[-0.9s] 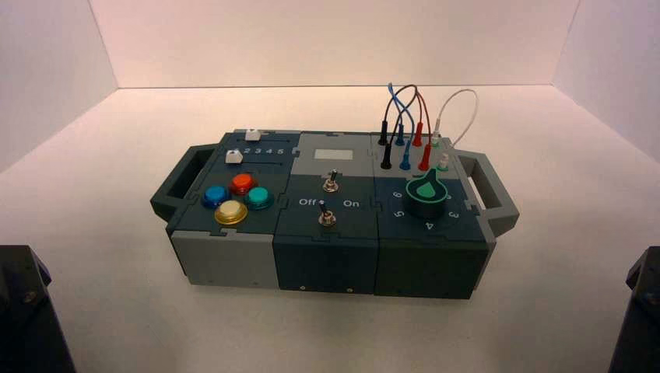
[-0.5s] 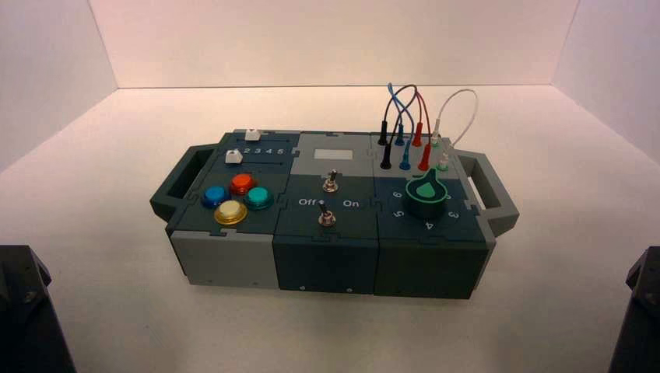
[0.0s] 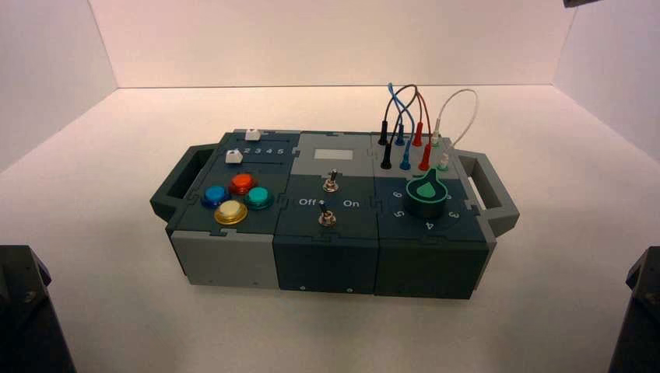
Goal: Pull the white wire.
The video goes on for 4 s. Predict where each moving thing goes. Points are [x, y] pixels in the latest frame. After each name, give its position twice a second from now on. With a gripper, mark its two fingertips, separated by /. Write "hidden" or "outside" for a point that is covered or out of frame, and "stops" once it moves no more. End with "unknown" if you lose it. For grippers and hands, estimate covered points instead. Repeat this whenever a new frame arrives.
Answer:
white wire: [454, 126] [454, 126] [454, 126] [454, 126] [454, 126] [453, 125] [452, 125] [453, 122] [458, 111]
left gripper: outside [180, 21]/[185, 18] [209, 43]/[213, 39] [249, 76]/[255, 72] [283, 104]/[290, 99] [291, 117]/[298, 113] [292, 127]/[299, 123] [293, 135]/[300, 132] [292, 136]/[299, 133]
right gripper: [564, 4]/[568, 7] [554, 27]/[560, 34] [520, 67]/[539, 75] [497, 101]/[520, 110] [479, 124]/[501, 132] [467, 133]/[484, 139] [457, 139]/[467, 142] [452, 140]/[457, 142] [467, 125]/[473, 127]

